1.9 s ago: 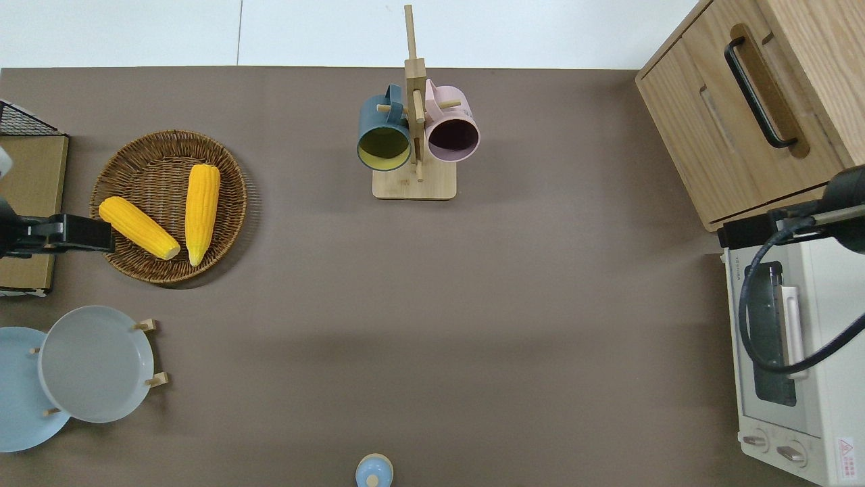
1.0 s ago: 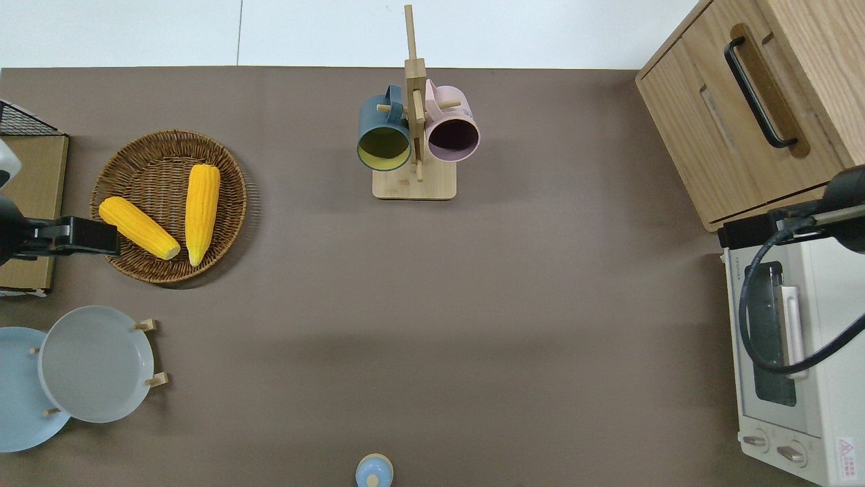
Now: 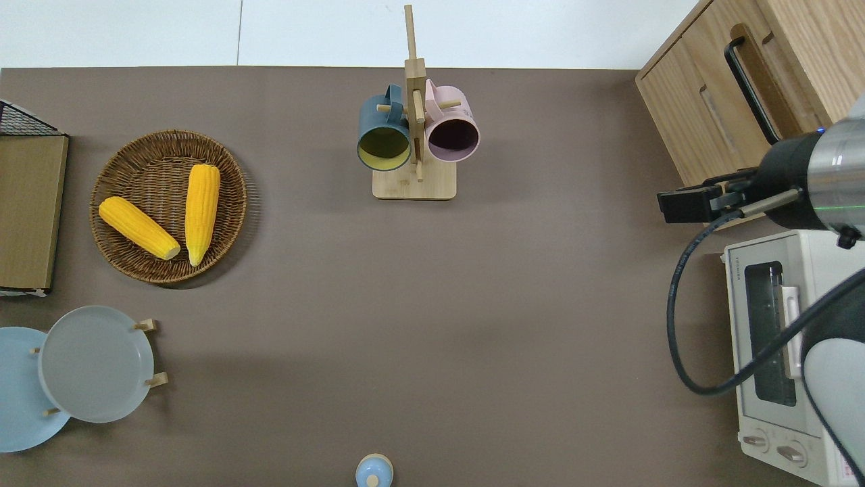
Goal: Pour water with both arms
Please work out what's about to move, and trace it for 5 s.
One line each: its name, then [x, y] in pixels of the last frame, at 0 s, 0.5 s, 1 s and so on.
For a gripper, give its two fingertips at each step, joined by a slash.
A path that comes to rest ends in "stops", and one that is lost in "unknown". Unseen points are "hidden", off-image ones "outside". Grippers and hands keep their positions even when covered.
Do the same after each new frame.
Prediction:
right gripper: [658, 200]/[662, 214] [609, 190]/[615, 203] [559, 180]/[568, 192] [517, 177]/[531, 190] [479, 162]/[494, 173] [457, 151]/[473, 162] [453, 148]/[470, 157] stops

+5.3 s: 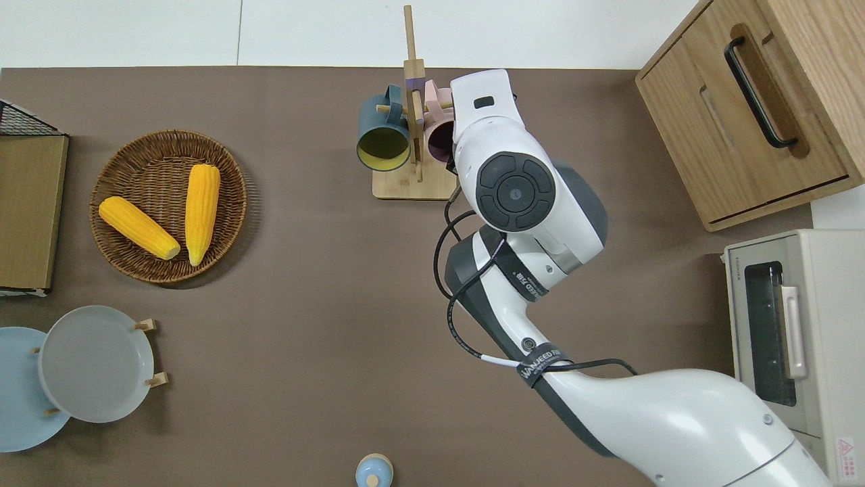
pink mug: [450, 126] [451, 126] [452, 127] [453, 127] [453, 127] [454, 127] [457, 126] [458, 126] [463, 124] [471, 121] [507, 122]
right gripper: [456, 143]/[468, 154] [459, 144]/[470, 154] [463, 144]/[472, 153] [465, 145]/[473, 153] [465, 145]/[473, 153] [466, 144]/[474, 152] [468, 142]/[476, 150] [469, 141]/[477, 149] [473, 139]/[482, 147] [482, 136]/[490, 144] [518, 136]/[526, 144]

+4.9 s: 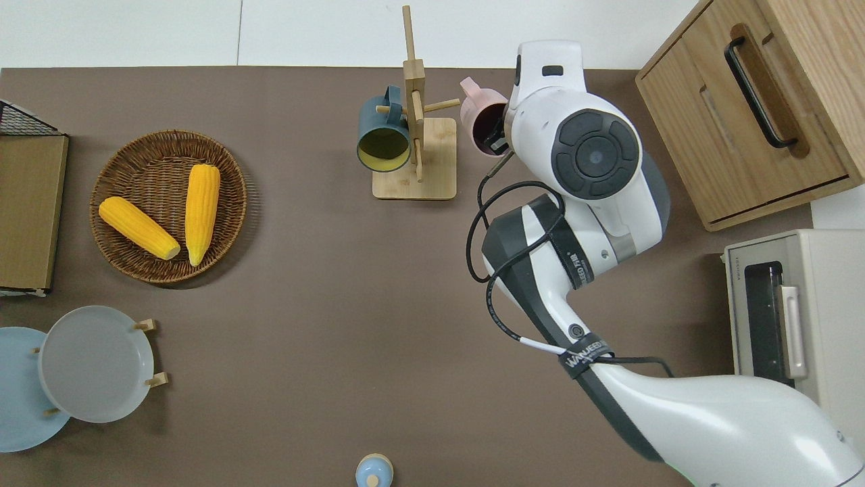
pink mug: [488, 118] [557, 132] [578, 152] [615, 233] [555, 270] [486, 302] [395, 307] [303, 316] [262, 334] stops
white bottle with steel base: hidden hidden hidden hidden hidden [5, 232] [38, 257] [68, 292] [77, 302] stops
left gripper: outside outside outside outside outside outside [81, 264]/[86, 277] [111, 300]/[114, 309] [122, 311]/[123, 319] stops
right gripper: [499, 133]/[507, 141] [568, 144]/[576, 153] [592, 161]/[600, 169] [630, 231]/[638, 241] [563, 265]/[569, 277] [487, 295]/[491, 309] [387, 300]/[392, 313] [293, 311]/[299, 322] [253, 330]/[259, 340] stops

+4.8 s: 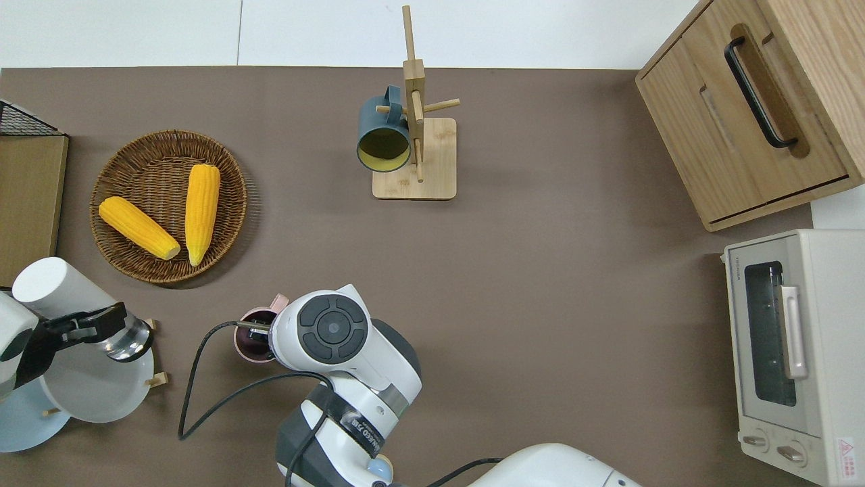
pink mug: [261, 333] [254, 327] [247, 323] stops
white bottle with steel base: [80, 307] [81, 308] [81, 308] [84, 309] [109, 318] [149, 346] [178, 370] [196, 378] [211, 382] stops
left gripper: [124, 315]/[126, 323] [125, 316]/[126, 324] [126, 317]/[127, 325] [128, 317]/[129, 325] [150, 328]/[151, 338] [186, 360]/[184, 363] [213, 387]/[209, 381] [231, 394]/[225, 387] [246, 391]/[239, 386] [247, 382]/[241, 379] [249, 384]/[242, 381]
right gripper: [251, 331]/[258, 341] [244, 328]/[250, 339] [238, 324]/[244, 338] [232, 319]/[240, 338] [253, 302]/[260, 319] [358, 271]/[364, 285] [479, 241]/[485, 254] [561, 218]/[566, 230] [652, 200]/[656, 213] [672, 210]/[675, 224] [681, 205]/[684, 219]

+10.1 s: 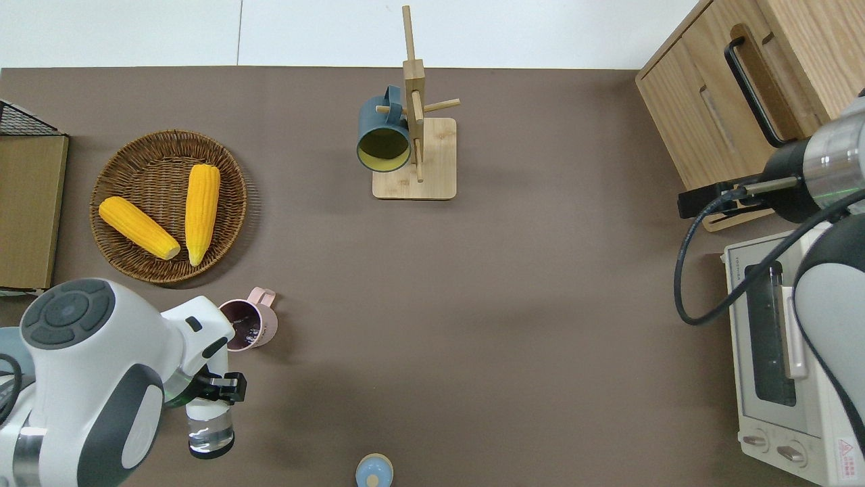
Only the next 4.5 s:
white bottle with steel base: [205, 390] [204, 387] [147, 367] [87, 321] [26, 279] hidden hidden hidden hidden hidden
left gripper: [245, 388]/[238, 386] [243, 390]/[237, 387] [182, 375]/[180, 376] [129, 328]/[130, 335] [47, 272]/[51, 284] outside outside outside outside outside

